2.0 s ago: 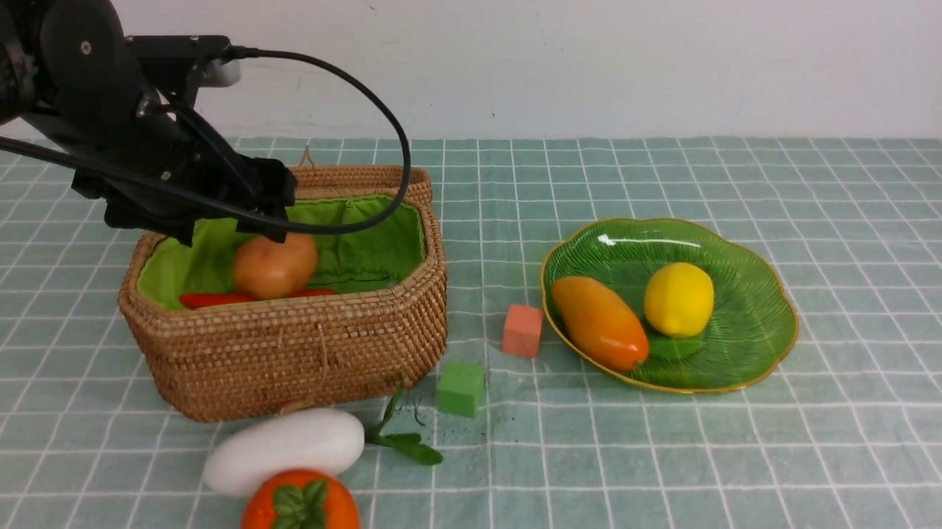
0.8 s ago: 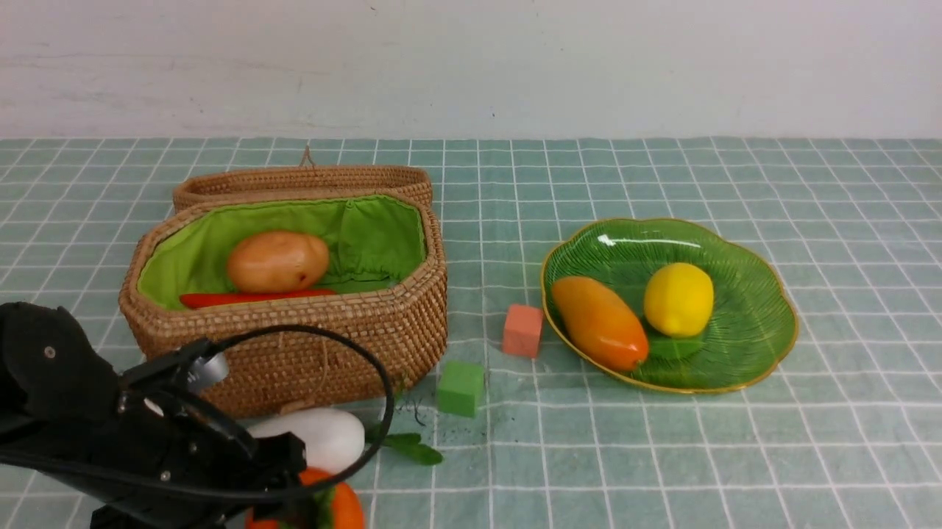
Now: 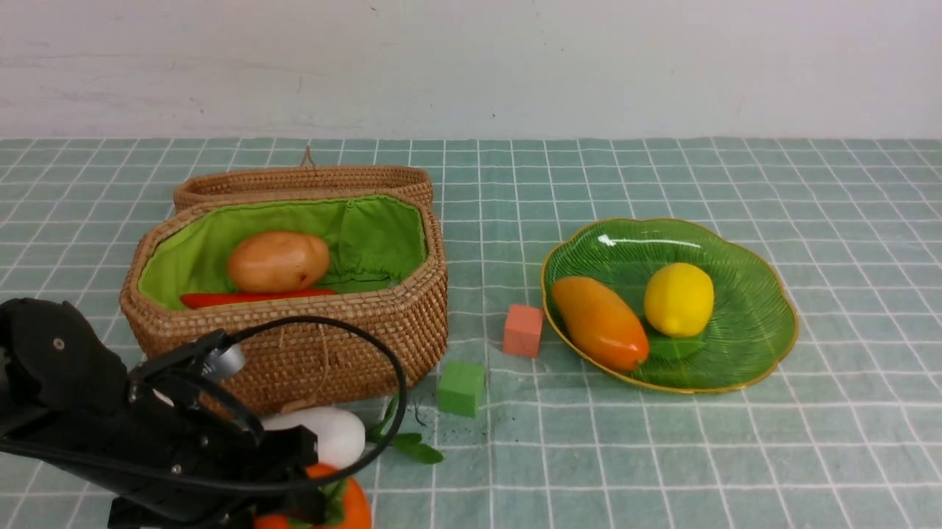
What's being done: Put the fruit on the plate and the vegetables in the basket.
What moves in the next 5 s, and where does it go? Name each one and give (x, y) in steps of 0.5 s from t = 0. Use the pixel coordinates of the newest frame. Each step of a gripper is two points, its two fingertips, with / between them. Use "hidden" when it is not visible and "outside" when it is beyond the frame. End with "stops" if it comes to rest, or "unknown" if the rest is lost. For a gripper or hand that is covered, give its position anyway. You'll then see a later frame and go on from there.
orange-red persimmon: (313, 507) (353, 507) (371, 501) (384, 494) (395, 491) (413, 485) (422, 482) (427, 480) (446, 464) (450, 454) (478, 430)
robot's left gripper: outside/(315, 518) (304, 527)/(343, 513) (321, 520)/(359, 504) (335, 511)/(371, 495) (344, 509)/(380, 492) (365, 499)/(399, 482) (370, 499)/(404, 482) (376, 495)/(409, 478) (395, 480)/(425, 460) (399, 468)/(429, 449) (402, 466)/(431, 445)

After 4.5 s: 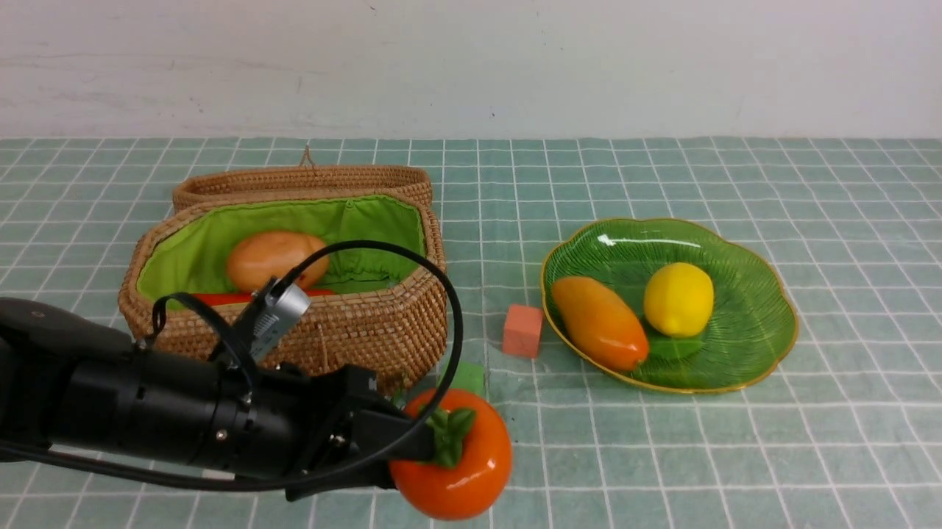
orange-red persimmon: (450, 454) (478, 430) (506, 407) (553, 351) (606, 267) (645, 223) (632, 240) (631, 270) stops
yellow lemon: (679, 300) (679, 300) (679, 300) (679, 300) (679, 300) (679, 300) (684, 302) (708, 310) stops
robot's left gripper: (399, 468)/(429, 449) (402, 466)/(431, 445) (408, 456)/(437, 436) (500, 359)/(532, 343) (566, 276)/(598, 259) (605, 230)/(636, 216) (598, 245)/(628, 230) (591, 255)/(642, 231) (441, 175)/(501, 168) (210, 214)/(289, 235) (217, 398)/(286, 425)

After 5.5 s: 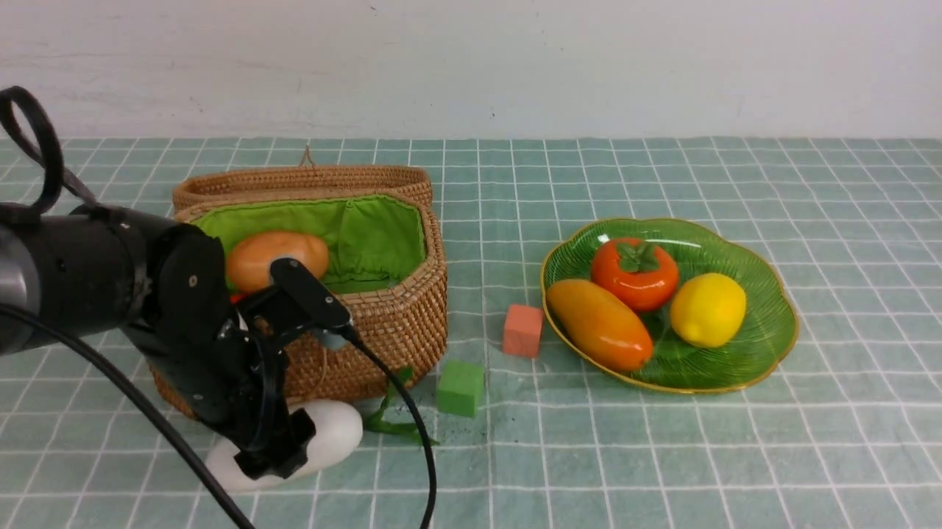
white radish with green leaves: (287, 445) (291, 445) (268, 424) (245, 402) (235, 359) (270, 254) (296, 188) (333, 253) (333, 281) stops
robot's left gripper: (256, 414)/(295, 466) (266, 440)/(300, 486) (251, 479)/(286, 527) (214, 405)/(254, 463) (182, 381)/(240, 417) (240, 223)/(300, 240) (268, 205)/(326, 214) (275, 245)/(342, 255) (216, 226)/(286, 252) outside outside

